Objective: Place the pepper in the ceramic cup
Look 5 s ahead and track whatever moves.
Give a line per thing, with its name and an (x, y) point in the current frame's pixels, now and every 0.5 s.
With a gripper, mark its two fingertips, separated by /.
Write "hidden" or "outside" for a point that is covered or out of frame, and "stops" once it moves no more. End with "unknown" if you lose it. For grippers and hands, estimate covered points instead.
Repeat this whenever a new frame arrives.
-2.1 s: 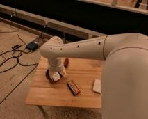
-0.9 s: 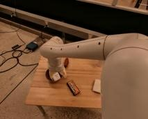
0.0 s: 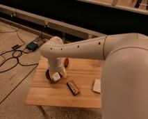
red pepper: (66, 63) (66, 63) (66, 63) (66, 63) (66, 63) (66, 63) (66, 63) hidden hidden hidden (67, 58)
robot's right gripper: (50, 78)/(65, 77) (51, 77)/(65, 76) (55, 73)/(69, 72) (61, 68)/(73, 68) (61, 65)/(73, 64) (60, 63)/(71, 63) (60, 63)/(71, 62) (60, 63)/(70, 62) (62, 63)/(69, 63) (64, 62)/(65, 62) (66, 56)/(67, 56)

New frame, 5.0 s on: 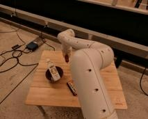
red pepper: (67, 58) (74, 53) (81, 49) (84, 48) (85, 49) (88, 47) (91, 47) (93, 47) (95, 48) (96, 48) (98, 50)
robot's right gripper: (66, 56)/(67, 56) (74, 51)/(75, 51) (81, 47)/(82, 47) (84, 47)/(85, 47) (84, 48)/(85, 48) (88, 48)/(88, 49) (91, 48)/(92, 49) (92, 48)/(92, 49) (92, 49)/(93, 49) (95, 49)/(95, 50) (97, 50)/(98, 51)

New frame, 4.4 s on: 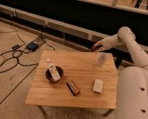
red pepper: (96, 48) (98, 49) (100, 51) (101, 53) (101, 54) (101, 54) (102, 54) (102, 54) (102, 54) (101, 54) (102, 55)
robot's right gripper: (94, 49)/(95, 50) (97, 50)/(97, 50) (99, 52)/(99, 53) (100, 56)/(100, 57) (100, 57)/(100, 58) (100, 56)/(100, 57) (100, 56)/(100, 58) (100, 56)/(100, 58) (100, 56)/(100, 58) (100, 53)/(99, 61) (101, 51)/(100, 62)

